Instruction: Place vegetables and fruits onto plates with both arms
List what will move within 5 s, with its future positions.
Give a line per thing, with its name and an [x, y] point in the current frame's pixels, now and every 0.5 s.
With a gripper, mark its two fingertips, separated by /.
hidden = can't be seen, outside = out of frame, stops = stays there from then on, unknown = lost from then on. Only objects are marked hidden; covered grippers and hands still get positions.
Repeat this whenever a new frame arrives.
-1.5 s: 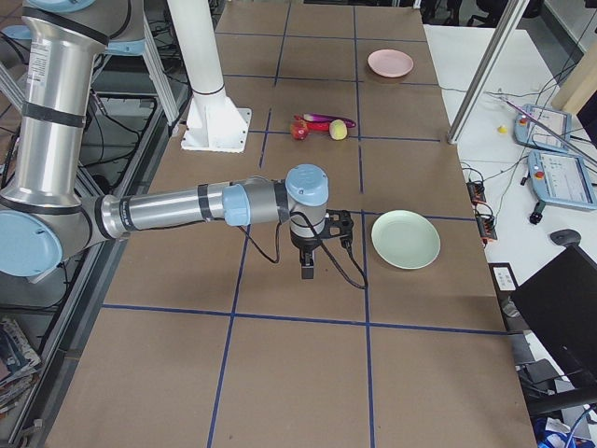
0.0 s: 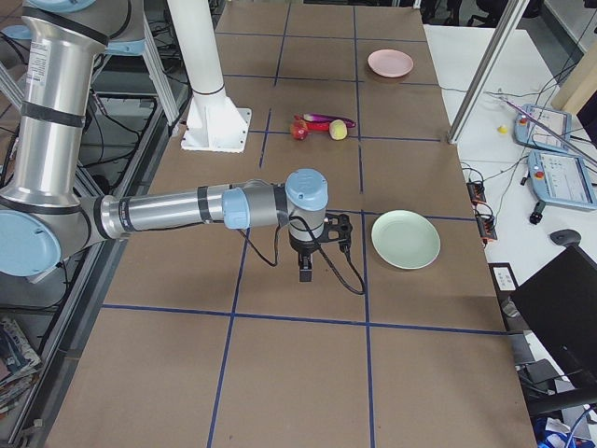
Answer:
robot's right gripper: [305, 248]/[306, 278] [305, 248]/[305, 278] [308, 239]/[309, 268] [314, 202]/[312, 228] [322, 144]/[318, 166] [310, 120]/[298, 137] [310, 118]/[294, 129] [311, 119]/[295, 129] [307, 124]/[291, 133] [306, 128]/[291, 137] [306, 125]/[293, 133]

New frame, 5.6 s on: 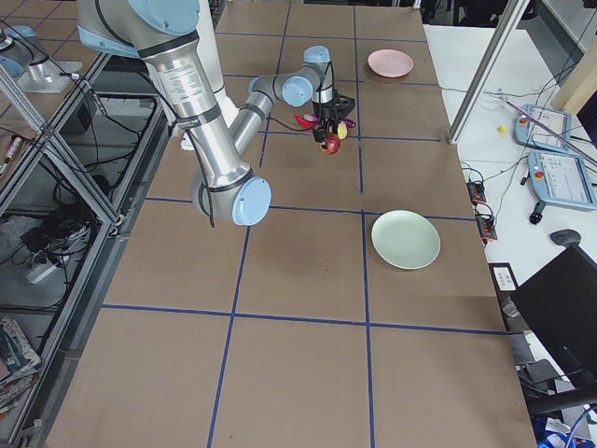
red-yellow pomegranate: [330, 144] [370, 193] [386, 220] [387, 233] [388, 244] stops
purple eggplant: [328, 119] [328, 119] [328, 119] [328, 119] [328, 119] hidden hidden hidden [328, 119] [342, 110] [357, 100]
robot's left gripper: outside outside outside outside [343, 8]/[340, 13] [342, 34]/[340, 40] [333, 67]/[330, 74] [329, 104]/[326, 113] [326, 114]/[324, 122] [328, 118]/[327, 122] [353, 99]/[354, 103]
robot's right gripper: [332, 135]/[322, 146] [368, 179]/[363, 189] [396, 221]/[394, 234] [394, 216]/[393, 232] [376, 177]/[375, 199] [363, 150]/[361, 173] [357, 141]/[354, 164] [342, 128]/[337, 150] [338, 127]/[333, 148] stops

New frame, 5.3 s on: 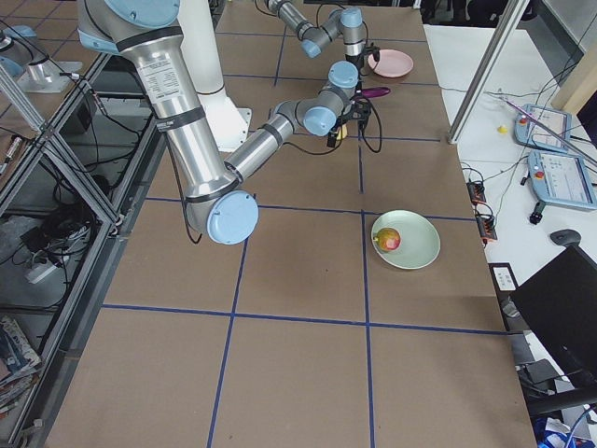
yellow peach: [338, 130] [338, 130] [338, 130] [338, 130] [338, 130] [344, 134] [356, 143] [369, 153] [411, 200] [421, 219] [425, 231]
purple eggplant: [366, 93] [380, 73] [395, 54] stops
robot's left gripper: [374, 77]/[376, 81] [390, 52]/[391, 55] [391, 44]/[393, 52] [392, 42]/[395, 54] [391, 44]/[393, 56] [388, 43]/[391, 55] [386, 45]/[389, 55] [370, 66]/[374, 74] [353, 81]/[356, 88] [336, 100]/[336, 108] [324, 114]/[323, 124]
robot's right gripper: [335, 119]/[329, 138] [338, 109]/[331, 127] [341, 114]/[334, 130] [338, 117]/[330, 130] [339, 121]/[332, 134] [342, 124]/[334, 136] [344, 129]/[337, 140] [373, 148]/[369, 161] [410, 192]/[407, 206] [425, 214]/[423, 228] [425, 218]/[425, 234]

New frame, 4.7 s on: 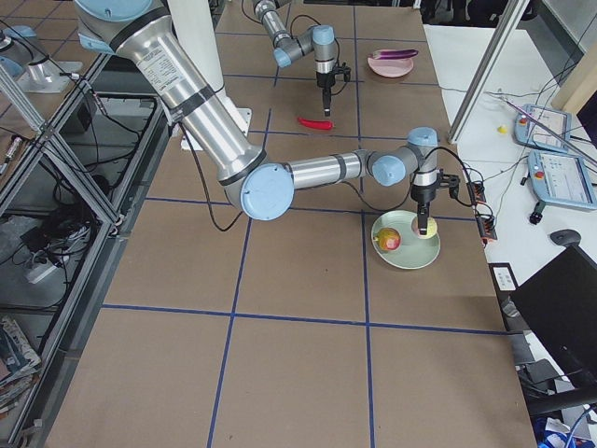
red chili pepper: [314, 124] [314, 124] [322, 118] [336, 109] [353, 92] [376, 65] [381, 64] stops
robot's left gripper: [328, 108]/[327, 117] [322, 120]/[321, 131] [323, 126]/[322, 133] [333, 121]/[332, 125] [370, 86]/[371, 89] [388, 62]/[390, 66] [393, 60]/[395, 65] [393, 43]/[397, 54] [375, 20]/[373, 30] outside/[350, 0] outside
robot's right gripper: [424, 220]/[423, 234] [425, 214]/[426, 231] [423, 208]/[424, 225] [421, 203]/[422, 221] [404, 183]/[404, 203] [381, 174]/[381, 196] [373, 172]/[372, 195] [374, 180]/[372, 203] [371, 208]/[370, 235] [358, 238]/[362, 268] [323, 249]/[328, 280]

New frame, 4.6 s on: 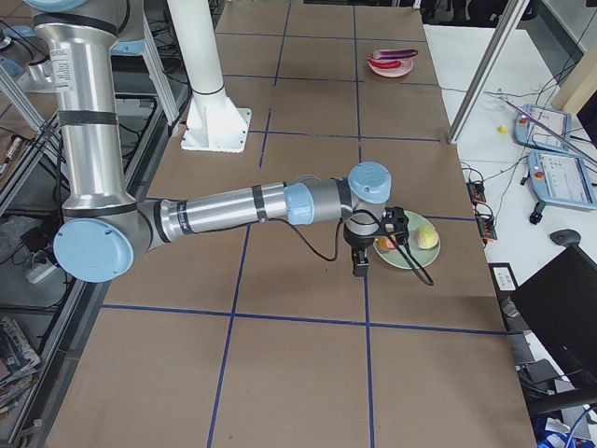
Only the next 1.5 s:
robot's right gripper: [352, 243]/[356, 273] [320, 249]/[325, 280] [317, 247]/[322, 277] [316, 246]/[321, 275]

